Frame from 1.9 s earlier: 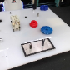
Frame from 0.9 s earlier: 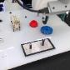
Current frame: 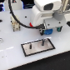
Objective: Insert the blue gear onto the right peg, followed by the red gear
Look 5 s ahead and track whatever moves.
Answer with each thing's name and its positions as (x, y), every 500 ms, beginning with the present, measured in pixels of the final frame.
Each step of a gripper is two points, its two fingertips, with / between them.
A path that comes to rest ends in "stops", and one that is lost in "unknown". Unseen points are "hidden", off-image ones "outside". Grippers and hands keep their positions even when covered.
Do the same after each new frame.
blue gear: (47, 30) (47, 30) (47, 30) (47, 30) (49, 30) (51, 28) (53, 26) (54, 25) (51, 29) (47, 35) (44, 39)
robot gripper: (43, 34)/(59, 31) (43, 34)/(59, 31) (43, 34)/(59, 31) (42, 33)/(57, 30) (44, 32)/(55, 30) (45, 31)/(57, 29) (46, 29)/(59, 27) (48, 27)/(61, 25) (44, 32)/(58, 30) (40, 39)/(54, 36) (37, 42)/(51, 40)

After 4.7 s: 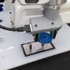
blue gear: (45, 38) (44, 40) (44, 40) (45, 40) (45, 42) (44, 44) (44, 44) (43, 44) stops
robot gripper: (38, 41)/(52, 38) (37, 43)/(51, 40) (37, 43)/(51, 40) (38, 43)/(52, 41) (38, 45)/(51, 42) (37, 46)/(51, 44) (37, 47)/(51, 44) (36, 47)/(55, 44) (36, 39)/(56, 35) (37, 30)/(56, 27) (33, 24)/(49, 21)

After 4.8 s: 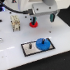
red gear: (34, 24) (34, 24) (34, 24) (34, 24) (34, 24) (36, 23) (38, 20) (40, 20) (42, 21) (44, 22) (47, 29)
robot gripper: (35, 24)/(52, 22) (30, 23)/(46, 20) (28, 23)/(43, 21) (28, 25)/(42, 22) (30, 26)/(40, 24) (31, 25)/(40, 24) (33, 22)/(41, 21) (35, 22)/(44, 21) (37, 23)/(46, 22) (38, 24)/(48, 23) (41, 31)/(52, 29)

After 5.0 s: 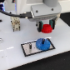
red gear: (47, 29) (48, 36) (49, 41) (48, 39) (48, 37) (47, 36) (45, 37) (44, 38) (43, 38) (44, 38) (46, 38)
robot gripper: (41, 31)/(52, 29) (43, 39)/(54, 37) (43, 44)/(54, 41) (43, 42)/(53, 39) (42, 40)/(53, 37) (41, 39)/(52, 37) (40, 40)/(50, 38) (38, 41)/(49, 38) (38, 41)/(48, 39) (38, 41)/(49, 38) (40, 41)/(51, 38)

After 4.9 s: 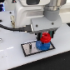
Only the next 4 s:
red gear: (46, 38) (45, 40) (44, 40) (43, 39) (43, 39) (46, 36) (46, 37) (45, 40) (44, 42)
robot gripper: (40, 40)/(51, 38) (39, 42)/(50, 40) (39, 42)/(49, 40) (38, 42)/(49, 40) (38, 42)/(49, 40) (40, 39)/(51, 37) (40, 40)/(51, 38) (39, 42)/(50, 40) (39, 44)/(49, 42)

